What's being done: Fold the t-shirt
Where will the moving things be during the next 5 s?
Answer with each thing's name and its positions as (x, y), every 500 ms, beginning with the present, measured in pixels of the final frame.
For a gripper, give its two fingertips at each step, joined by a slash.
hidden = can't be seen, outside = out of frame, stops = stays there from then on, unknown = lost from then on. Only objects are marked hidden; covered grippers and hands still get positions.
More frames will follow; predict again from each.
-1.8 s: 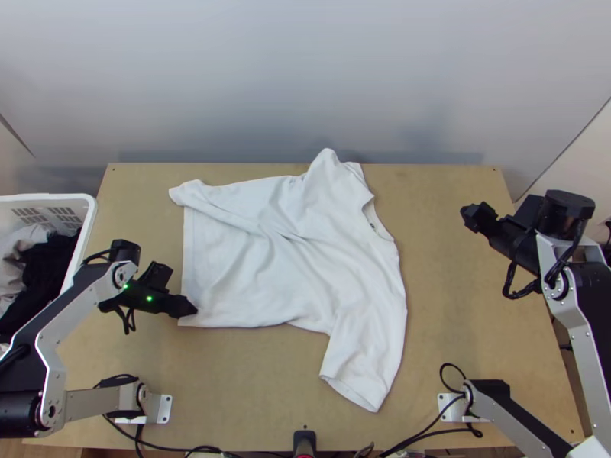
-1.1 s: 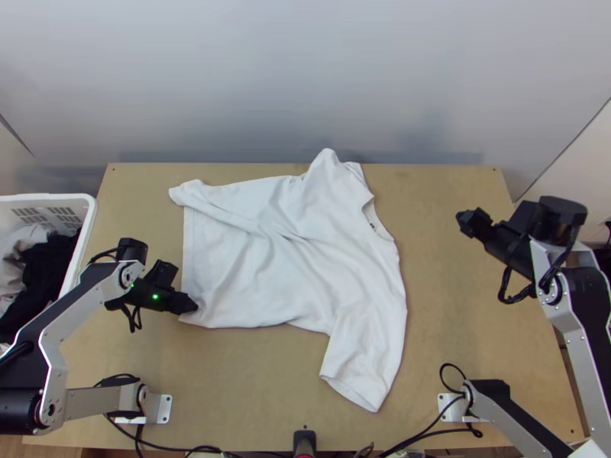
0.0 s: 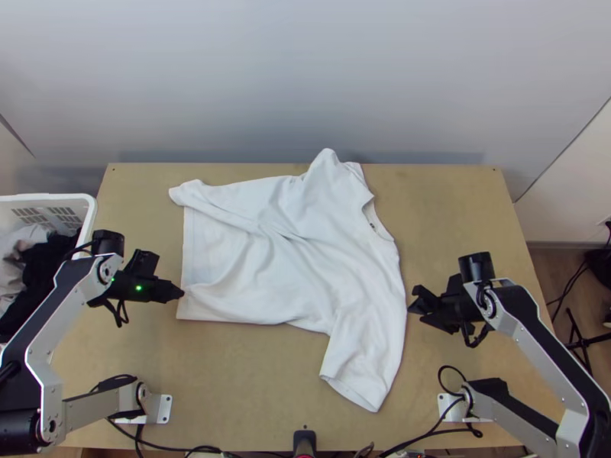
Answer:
white t-shirt: (301, 264) (301, 263) (301, 259) (282, 204) (277, 121) (292, 192) (307, 263) (319, 325) (317, 321) (314, 295) (317, 270)
robot's left gripper: (182, 296)/(182, 296) (181, 296)/(181, 296) (172, 280)/(172, 280) (116, 193)/(116, 193) (50, 94)/(50, 94) outside outside (129, 244)/(129, 244) (164, 235)/(164, 235) (178, 199)/(178, 199) (183, 184)/(183, 184)
robot's right gripper: (406, 310)/(420, 320) (399, 307)/(410, 314) (408, 283)/(409, 284) (435, 183)/(435, 184) (493, 36)/(494, 36) outside outside (471, 206)/(472, 207) (429, 217)/(430, 217) (422, 185)/(423, 185) (424, 166)/(424, 166)

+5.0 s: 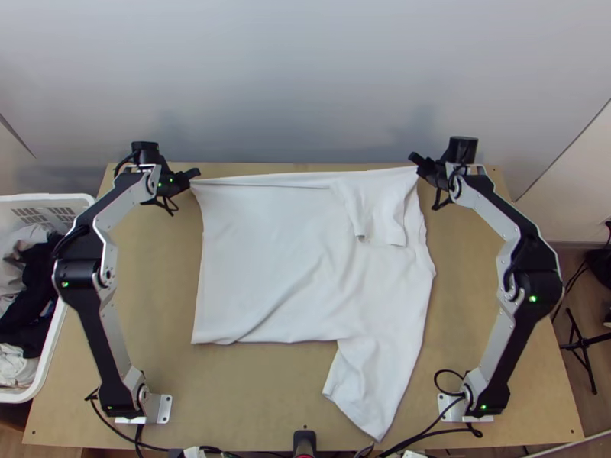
robot's left gripper: (183, 184)/(183, 184) (187, 194)/(187, 194) (190, 193)/(190, 193) (195, 198)/(195, 198) (194, 210)/(194, 210) (199, 224)/(199, 224) (197, 227)/(217, 217) (188, 230)/(215, 222) (179, 269)/(209, 267) (177, 285)/(208, 292) (178, 293)/(209, 302)
robot's right gripper: (424, 166)/(424, 166) (422, 169)/(423, 169) (418, 184)/(419, 185) (420, 198)/(420, 199) (426, 214)/(426, 215) (425, 226)/(425, 226) (416, 224)/(429, 232) (423, 226)/(448, 241) (416, 305)/(444, 318) (415, 333)/(428, 337) (416, 340)/(429, 344)

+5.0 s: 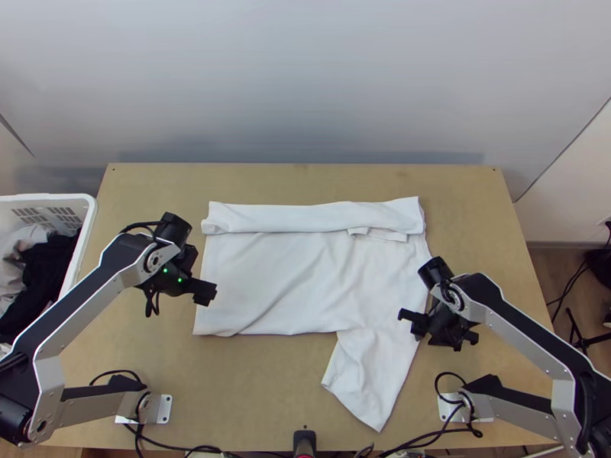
white t-shirt: (318, 280) (318, 280) (318, 280) (318, 279) (318, 279) (318, 279) (318, 279) (318, 276) (317, 265) (316, 252) (316, 240)
robot's left gripper: (178, 293)/(209, 302) (177, 297)/(207, 307) (176, 299)/(206, 309) (174, 300)/(204, 311) (179, 324)/(207, 335) (198, 329)/(204, 332) (199, 325)/(199, 325) (195, 309)/(195, 309) (189, 282)/(189, 282) (192, 245)/(192, 245) (198, 219)/(198, 219)
robot's right gripper: (416, 340)/(429, 344) (414, 349)/(422, 351) (408, 347)/(416, 349) (402, 340)/(402, 340) (400, 338)/(401, 338) (400, 336)/(400, 336) (405, 337)/(405, 337) (413, 323)/(413, 323) (419, 293)/(419, 293) (424, 245)/(424, 245) (410, 200)/(410, 200)

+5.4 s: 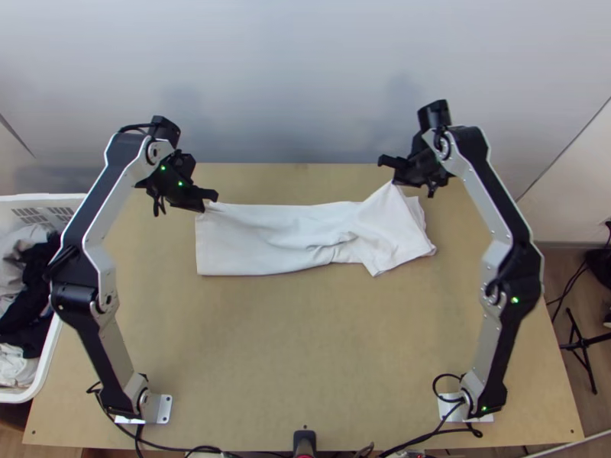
white t-shirt: (314, 236) (313, 236) (314, 235) (315, 235) (315, 235) (315, 235) (315, 235) (297, 234) (274, 233) (271, 233) (300, 233)
robot's left gripper: (201, 213)/(201, 213) (197, 214)/(197, 214) (202, 208)/(202, 208) (195, 207)/(213, 206) (184, 192)/(209, 187) (189, 223)/(208, 217) (200, 241)/(218, 236) (234, 246)/(241, 245) (187, 227)/(188, 227) (217, 218)/(218, 218) (307, 218)/(308, 218)
robot's right gripper: (392, 183)/(392, 183) (380, 189)/(380, 189) (379, 192)/(379, 192) (378, 183)/(400, 189) (384, 157)/(416, 165) (398, 170)/(432, 181) (406, 162)/(439, 174) (415, 163)/(448, 176) (427, 171)/(460, 186) (425, 178)/(457, 193) (428, 188)/(461, 203)

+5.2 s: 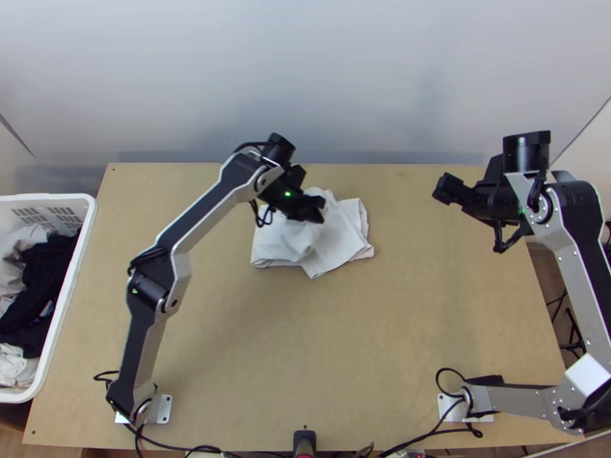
white t-shirt: (311, 233) (314, 231) (316, 230) (316, 230) (318, 230) (319, 230) (319, 230) (319, 230) (331, 225) (346, 218) (386, 206)
robot's left gripper: (320, 224)/(321, 223) (335, 216)/(351, 215) (325, 177)/(348, 170) (272, 161)/(294, 151) (248, 153)/(272, 144) (244, 152)/(268, 142) (237, 149)/(261, 140) (236, 148)/(260, 139) stops
robot's right gripper: (430, 193)/(462, 209) (425, 213)/(457, 229) (399, 216)/(430, 229) (328, 208)/(352, 232) (355, 210)/(379, 228) (361, 180)/(386, 198) (358, 203)/(378, 219) (365, 221)/(381, 233) (343, 231)/(361, 239) (358, 226)/(361, 227) (417, 202)/(419, 204)

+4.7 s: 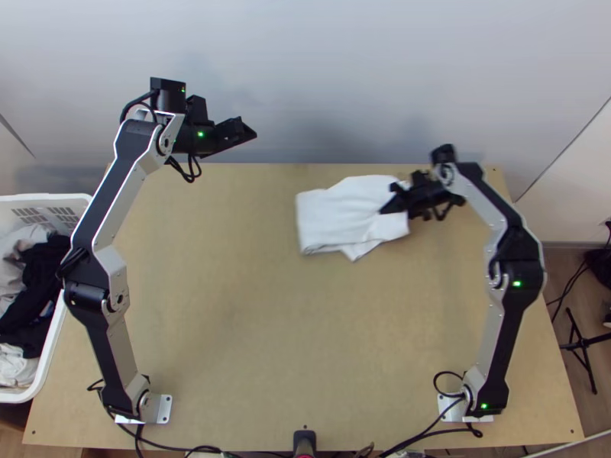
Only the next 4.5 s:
white t-shirt: (352, 216) (408, 200) (447, 197) (463, 202) (468, 205) stops
robot's left gripper: (233, 146)/(258, 136) (233, 143)/(258, 134) (232, 143)/(257, 133) (230, 141)/(254, 131) (229, 139)/(253, 130) (218, 131)/(244, 122) (146, 107)/(183, 103) (26, 174)/(77, 170) (48, 246)/(95, 238) (97, 273)/(134, 267)
robot's right gripper: (380, 213)/(382, 215) (440, 199)/(442, 201) (477, 206)/(479, 208) (492, 211)/(498, 218) (504, 181)/(532, 200) (500, 143)/(540, 152) (509, 109)/(563, 115) (571, 172)/outside (497, 251)/(548, 254) (452, 268)/(489, 271)

